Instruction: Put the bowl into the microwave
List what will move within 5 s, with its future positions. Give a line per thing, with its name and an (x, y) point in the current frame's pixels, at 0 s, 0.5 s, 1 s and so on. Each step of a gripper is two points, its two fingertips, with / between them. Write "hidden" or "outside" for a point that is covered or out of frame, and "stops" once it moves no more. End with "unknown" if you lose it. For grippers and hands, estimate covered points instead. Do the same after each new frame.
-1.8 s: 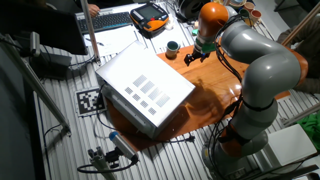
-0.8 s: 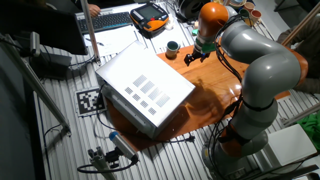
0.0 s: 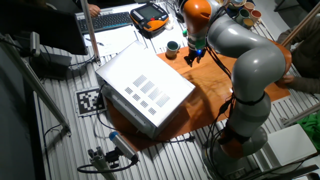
gripper: (190, 66)/(196, 63) (193, 65)/(194, 64) (194, 64)/(194, 64) (193, 64)/(193, 64) (193, 64)/(193, 64) (193, 64)/(193, 64) (184, 60)/(184, 60) (174, 58)/(175, 58) (168, 58)/(170, 58) (168, 59)/(168, 59) (172, 60)/(172, 60)

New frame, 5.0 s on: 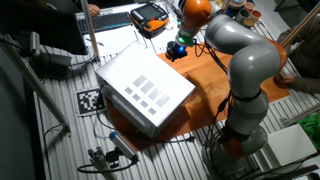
gripper: (172, 60)/(172, 60) (172, 60)/(172, 60) (172, 60)/(172, 60) (172, 60)/(172, 60) (163, 56)/(166, 57) (156, 51)/(160, 54) (155, 50)/(158, 53) (151, 49)/(157, 55) (150, 50)/(155, 56) stops

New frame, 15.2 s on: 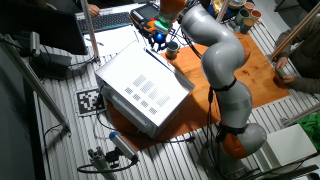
gripper: (152, 50)/(156, 52) (152, 50)/(156, 52) (153, 49)/(157, 51) (154, 49)/(159, 51) (155, 49)/(159, 51) (155, 49)/(159, 51) (155, 49)/(159, 51) (155, 49)/(159, 51) (155, 48)/(159, 50) (158, 45)/(162, 48) (158, 45)/(162, 48)

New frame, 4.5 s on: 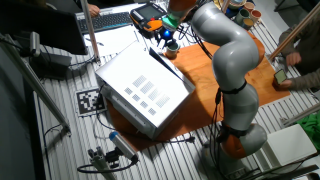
microwave door: (170, 71) (170, 71) (170, 71) (170, 71) (170, 71) (171, 71) (173, 70) (176, 69) (177, 69) (180, 69) (183, 69)
gripper: (158, 45)/(162, 48) (158, 45)/(162, 48) (156, 47)/(159, 49) (154, 50)/(155, 51) (153, 52)/(155, 53) (154, 52)/(155, 53) (158, 50)/(159, 51) (162, 48)/(163, 49) (165, 49)/(167, 49) (172, 49)/(173, 49) (177, 51)/(178, 51)

